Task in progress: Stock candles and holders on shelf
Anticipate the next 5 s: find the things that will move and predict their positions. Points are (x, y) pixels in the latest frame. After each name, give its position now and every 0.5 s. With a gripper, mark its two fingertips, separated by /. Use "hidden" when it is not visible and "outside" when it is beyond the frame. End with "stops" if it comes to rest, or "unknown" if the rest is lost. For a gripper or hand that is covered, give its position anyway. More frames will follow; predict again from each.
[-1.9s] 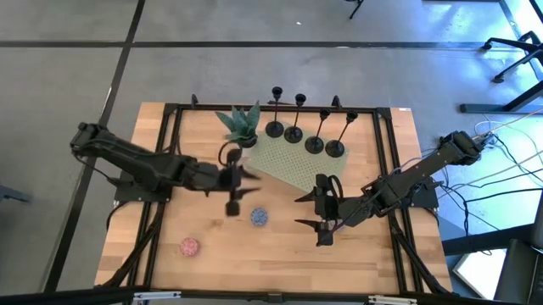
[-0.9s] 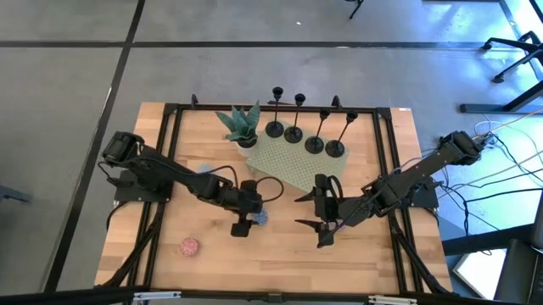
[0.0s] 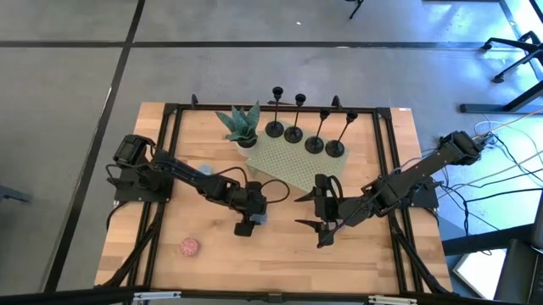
dark blue patterned candle tin: (259, 217) (259, 218) (257, 221) (256, 223) (256, 223) (257, 222) hidden hidden hidden (264, 153) (263, 154)
robot's left gripper: (264, 208)/(260, 224) (263, 209)/(259, 225) (263, 211)/(258, 228) (262, 210)/(258, 227) (260, 211)/(256, 229) (262, 215)/(258, 230) (272, 202)/(266, 218) (267, 172)/(260, 189) (267, 149)/(263, 165) (267, 145)/(264, 162) (266, 143)/(262, 160)

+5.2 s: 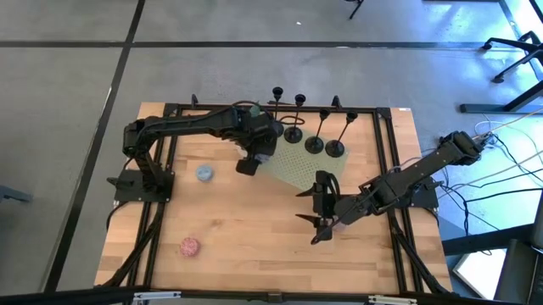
robot's left gripper: (266, 146)/(260, 163) (266, 150)/(260, 166) (267, 146)/(259, 163) (265, 146)/(256, 163) (245, 155)/(240, 176) (203, 149)/(207, 170) (200, 166)/(207, 183) (197, 166)/(206, 179) (199, 167)/(209, 178) (200, 165)/(210, 177) (200, 172)/(209, 183)

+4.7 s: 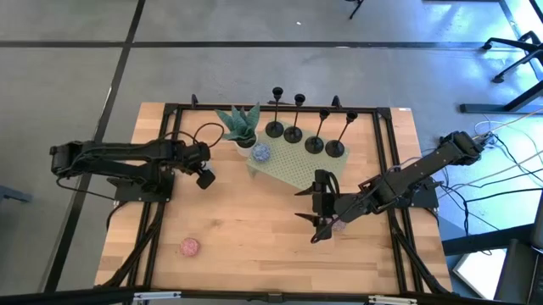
light blue candle tin: (204, 173) (207, 173) (208, 174) (208, 175) (218, 180) (233, 183) (255, 180) (277, 178) (279, 171) (281, 164) (281, 164)
robot's left gripper: (201, 165)/(211, 177) (203, 170)/(211, 181) (204, 167)/(212, 179) (204, 170)/(212, 180) (217, 176)/(223, 187) (234, 176)/(236, 193) (266, 175)/(266, 195) (279, 168)/(279, 186) (279, 158)/(280, 175) stops
robot's right gripper: (295, 213)/(296, 195) (295, 213)/(296, 195) (295, 213)/(296, 195) (295, 213)/(296, 195) (295, 213)/(296, 195) (295, 213)/(296, 195) (294, 213)/(295, 195) (294, 213)/(295, 195) (294, 212)/(294, 194) (287, 200)/(289, 183) (281, 189)/(284, 177)

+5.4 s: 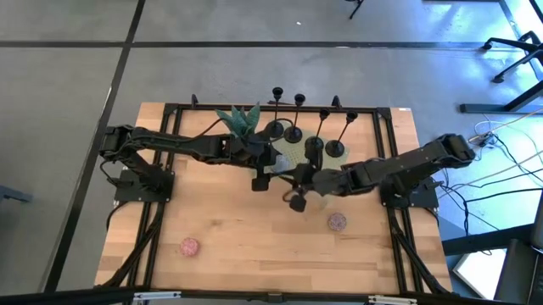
robot's left gripper: (282, 156)/(281, 174) (282, 155)/(281, 172) (283, 154)/(283, 171) (285, 153)/(284, 172) (285, 149)/(285, 169) (278, 155)/(277, 176) (233, 206)/(226, 226) (197, 228)/(196, 248) (189, 237)/(189, 257) (184, 236)/(184, 255) (187, 234)/(186, 253)
robot's right gripper: (280, 176)/(281, 173) (279, 164)/(280, 161) (282, 165)/(283, 162) (282, 163)/(283, 161) (282, 162)/(283, 160) (286, 169)/(287, 166) (291, 184)/(292, 182) (291, 184)/(291, 181) (290, 183)/(291, 177) stops

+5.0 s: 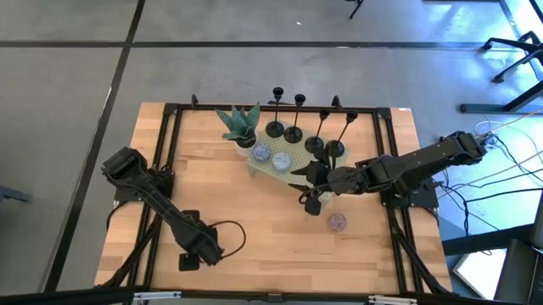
robot's left gripper: (187, 234)/(186, 253) (194, 237)/(193, 256) (190, 235)/(189, 254) (198, 235)/(196, 252) (253, 213)/(247, 230) (293, 180)/(289, 198) (302, 167)/(299, 186) stops
robot's right gripper: (289, 184)/(291, 173) (289, 185)/(292, 173) (290, 185)/(292, 174) (288, 185)/(289, 173) (287, 186)/(289, 173) (301, 186)/(302, 183) (303, 181)/(304, 179) (296, 177)/(297, 175) (296, 176)/(297, 174) (299, 175)/(300, 173) (301, 175)/(302, 173)

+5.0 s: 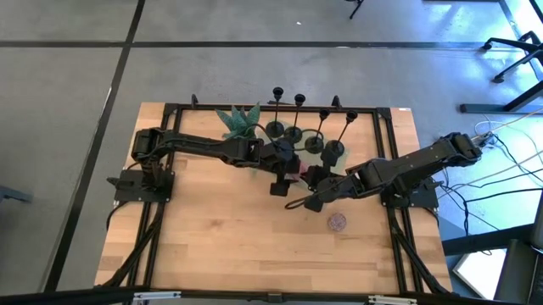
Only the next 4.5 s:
robot's left gripper: (301, 164)/(298, 182) (303, 170)/(299, 187) (305, 165)/(301, 184) (304, 162)/(301, 181) (293, 160)/(290, 181) (248, 162)/(245, 186) (235, 165)/(234, 189) (232, 161)/(233, 184) (231, 158)/(234, 182) (224, 158)/(229, 180)
robot's right gripper: (301, 175)/(302, 173) (301, 176)/(302, 174) (303, 176)/(303, 173) (304, 175)/(304, 173) (305, 175)/(306, 172) (297, 195)/(297, 193) (291, 198)/(290, 190) (300, 203)/(298, 183) (328, 214)/(331, 196) (346, 228)/(354, 214)

